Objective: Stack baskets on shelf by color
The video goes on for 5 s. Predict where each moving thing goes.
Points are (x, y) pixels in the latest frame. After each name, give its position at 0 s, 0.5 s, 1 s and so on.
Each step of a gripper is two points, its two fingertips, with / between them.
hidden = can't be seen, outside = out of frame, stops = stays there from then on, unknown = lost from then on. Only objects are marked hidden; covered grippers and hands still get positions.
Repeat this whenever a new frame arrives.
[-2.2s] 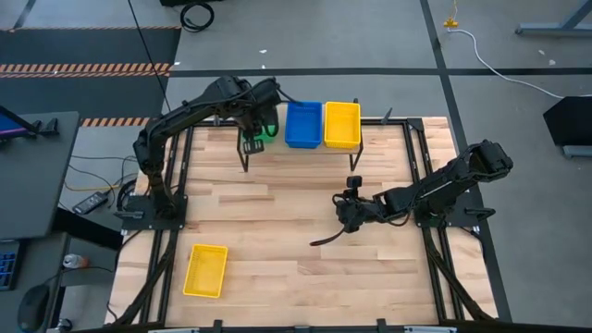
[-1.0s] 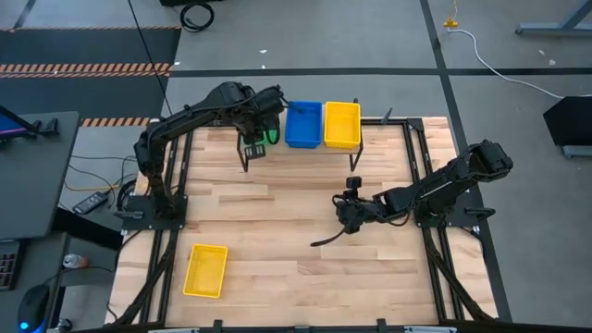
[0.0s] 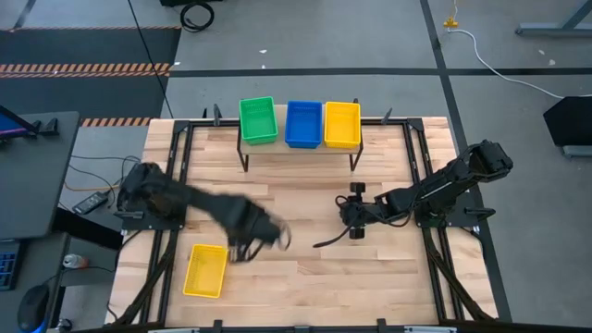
yellow plastic basket: (205, 270) (205, 270) (205, 270) (205, 270) (205, 270) (205, 270) (206, 270) (216, 260) (252, 241) (289, 224) (302, 222)
robot's left gripper: (240, 226)/(241, 235) (222, 279)/(224, 288) (208, 286)/(211, 295) (205, 290)/(208, 299) (203, 287)/(207, 301) (200, 290)/(203, 303) (197, 290)/(198, 304) (210, 282)/(210, 287) (245, 266)/(245, 266) (276, 243)/(276, 243) (286, 236)/(286, 236)

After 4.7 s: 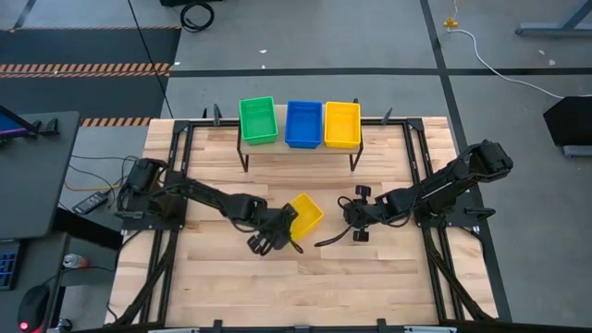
yellow plastic basket: (300, 217) (304, 225) (302, 240) (306, 253) (306, 255) (308, 255) (312, 254) (313, 241) (314, 226) (320, 210) (332, 204)
robot's left gripper: (285, 238)/(285, 238) (289, 240)/(289, 240) (286, 252)/(285, 252) (290, 262)/(290, 262) (291, 261)/(290, 261) (293, 264)/(291, 265) (300, 249)/(291, 256) (301, 230)/(293, 239) (304, 203)/(302, 214) (288, 202)/(289, 211) (279, 202)/(281, 209)
robot's right gripper: (347, 218)/(347, 211) (340, 218)/(340, 211) (335, 237)/(332, 230) (332, 250)/(327, 243) (331, 256)/(325, 248) (330, 255)/(329, 255) (331, 255)/(330, 255) (331, 252)/(330, 251) (328, 243)/(328, 242) (331, 228)/(331, 227) (340, 221)/(340, 221)

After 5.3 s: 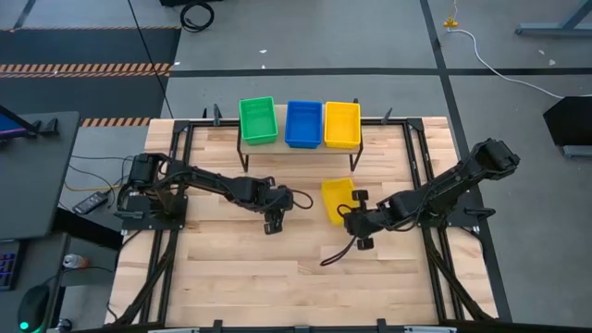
yellow plastic basket: (339, 202) (339, 202) (339, 203) (340, 202) (340, 200) (340, 197) (339, 165) (340, 127) (344, 116) stops
robot's right gripper: (346, 221)/(346, 220) (346, 227)/(345, 217) (352, 229)/(352, 215) (349, 228)/(349, 219) (349, 231)/(349, 230) (343, 224)/(343, 223) (341, 193)/(341, 192) (341, 153)/(341, 153) (347, 139)/(347, 138) stops

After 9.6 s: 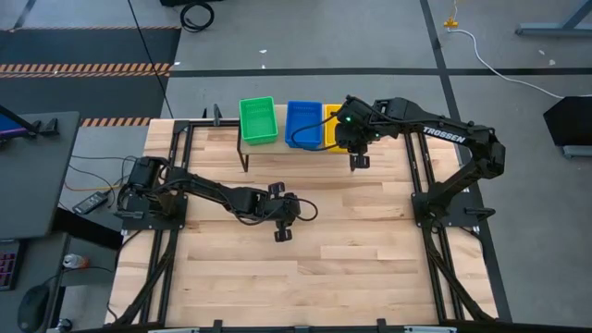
robot's left gripper: (294, 209)/(295, 216) (294, 209)/(295, 216) (294, 209)/(295, 216) (295, 209)/(296, 216) (286, 199)/(287, 207) (275, 178)/(277, 186) (265, 164)/(268, 172) stops
robot's right gripper: (345, 149)/(345, 142) (346, 147)/(346, 141) (347, 150)/(347, 143) (341, 143)/(341, 137) (319, 140)/(319, 133) (310, 145)/(310, 138) (300, 147)/(300, 140) (300, 148)/(300, 143) stops

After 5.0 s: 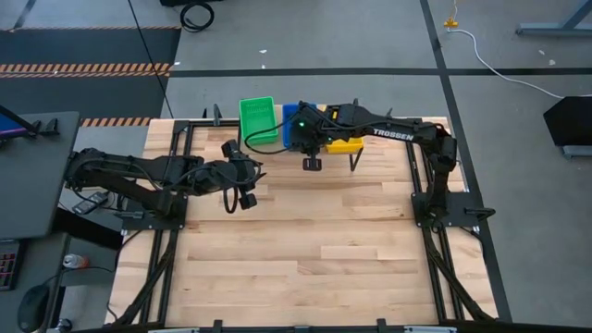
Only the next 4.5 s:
robot's left gripper: (263, 164)/(266, 173) (260, 155)/(264, 163) (258, 138)/(262, 151) (264, 134)/(267, 148) (264, 136)/(266, 147) (263, 144)/(264, 152) (257, 147)/(259, 156) (257, 146)/(258, 155) (258, 144)/(260, 154) (241, 149)/(242, 157)
robot's right gripper: (299, 149)/(299, 146) (296, 147)/(296, 140) (321, 155)/(321, 145) (345, 161)/(345, 150) (359, 168)/(359, 158) (361, 166)/(361, 155) (361, 166)/(361, 155) (360, 166)/(361, 155) (358, 165)/(358, 154) (369, 156)/(370, 145)

